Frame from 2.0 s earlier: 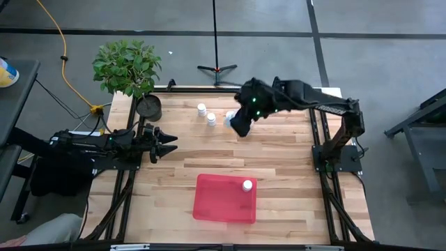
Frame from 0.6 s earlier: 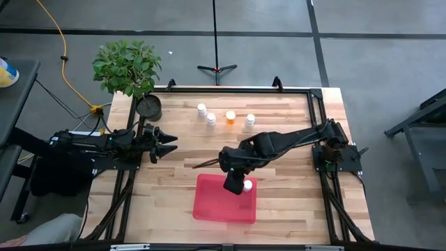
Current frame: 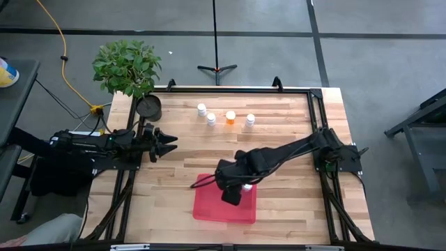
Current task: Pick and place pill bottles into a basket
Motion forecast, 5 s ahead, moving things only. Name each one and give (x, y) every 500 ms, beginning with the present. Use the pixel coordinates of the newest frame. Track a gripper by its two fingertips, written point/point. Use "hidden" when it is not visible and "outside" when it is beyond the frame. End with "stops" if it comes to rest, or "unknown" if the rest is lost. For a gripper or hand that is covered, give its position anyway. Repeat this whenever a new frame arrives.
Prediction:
robot's right gripper: (229, 185)/(231, 178) (230, 197)/(232, 190) (239, 204)/(241, 196) (240, 204)/(242, 197) (244, 206)/(248, 199) (242, 208)/(246, 200) (241, 206)/(245, 197) (240, 207)/(245, 195) (238, 201)/(242, 188) (227, 172)/(232, 158) (230, 134)/(236, 122)

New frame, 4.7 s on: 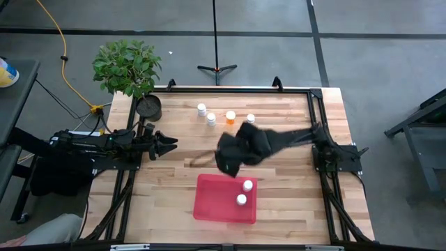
robot's left gripper: (178, 141)/(177, 147) (178, 140)/(177, 147) (178, 138)/(177, 145) (173, 125)/(173, 135) (162, 110)/(164, 120) (163, 108)/(167, 118) (172, 100)/(179, 110) (183, 77)/(189, 88) (201, 70)/(205, 80) (201, 68)/(205, 78) (202, 86)/(204, 97)
robot's right gripper: (230, 151)/(236, 139) (229, 124)/(235, 113) (230, 120)/(235, 107) (235, 110)/(241, 97) (241, 96)/(248, 84) (262, 77)/(268, 64) (279, 78)/(283, 66) (278, 104)/(282, 93) (278, 125)/(281, 115) (276, 128)/(280, 118) (276, 131)/(279, 121)

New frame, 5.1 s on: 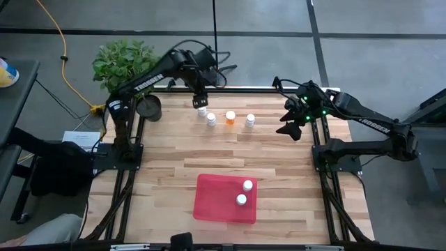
robot's left gripper: (203, 89)/(205, 100) (202, 95)/(204, 105) (202, 101)/(205, 110) (199, 94)/(205, 103) (196, 99)/(206, 107) (196, 102)/(206, 111) (197, 104)/(207, 112) (197, 104)/(206, 112) stops

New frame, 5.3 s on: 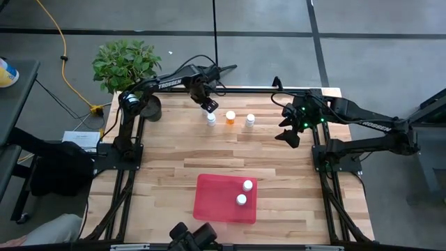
white pill bottle: (204, 109) hidden (233, 61) (233, 43) (234, 34) (231, 68) (223, 104) (213, 140) (212, 162) (217, 170) (221, 178)
robot's left gripper: (202, 104)/(207, 109) (211, 86)/(217, 91) (224, 62)/(229, 66) (224, 42)/(230, 47) (223, 32)/(226, 38) (224, 61)/(219, 71) (209, 116)/(201, 126) (204, 146)/(199, 156) (206, 155)/(204, 164) (213, 161)/(211, 170) (216, 173)/(213, 182)
robot's right gripper: (275, 138)/(278, 127) (275, 138)/(278, 127) (275, 137)/(278, 126) (275, 137)/(278, 125) (275, 137)/(278, 125) (275, 137)/(278, 126) (272, 138)/(276, 128) (267, 133)/(270, 123) stops

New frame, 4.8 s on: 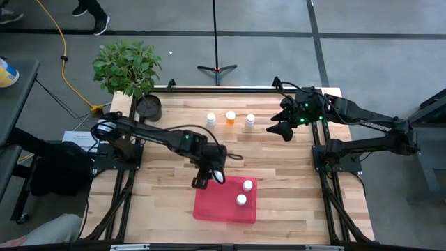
white pill bottle: (218, 176) (225, 181) (230, 181) (236, 182) stops
robot's left gripper: (214, 169)/(212, 178) (221, 173)/(219, 182) (225, 172)/(222, 181) (231, 173)/(227, 181) (229, 175)/(226, 183) (233, 176)/(230, 186) (236, 175)/(233, 182) (251, 146)/(249, 154) (227, 97)/(228, 105) (213, 87)/(214, 95) (200, 74)/(203, 82)
robot's right gripper: (266, 130)/(270, 120) (266, 129)/(270, 120) (266, 129)/(270, 120) (266, 129)/(270, 120) (266, 129)/(270, 120) (266, 129)/(270, 120) (266, 129)/(270, 120) (267, 131)/(270, 122) (276, 126)/(279, 115) (284, 121)/(286, 110) (287, 119)/(289, 106)

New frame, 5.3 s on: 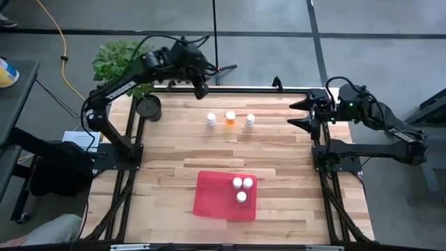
robot's left gripper: (206, 73)/(209, 79) (206, 98)/(209, 103) (209, 107)/(211, 112) (205, 105)/(210, 113) (202, 111)/(211, 122) (206, 111)/(216, 122) (207, 112)/(217, 123) (207, 111)/(216, 122) (208, 114)/(215, 122) (210, 117)/(215, 122) (217, 108)/(222, 113)

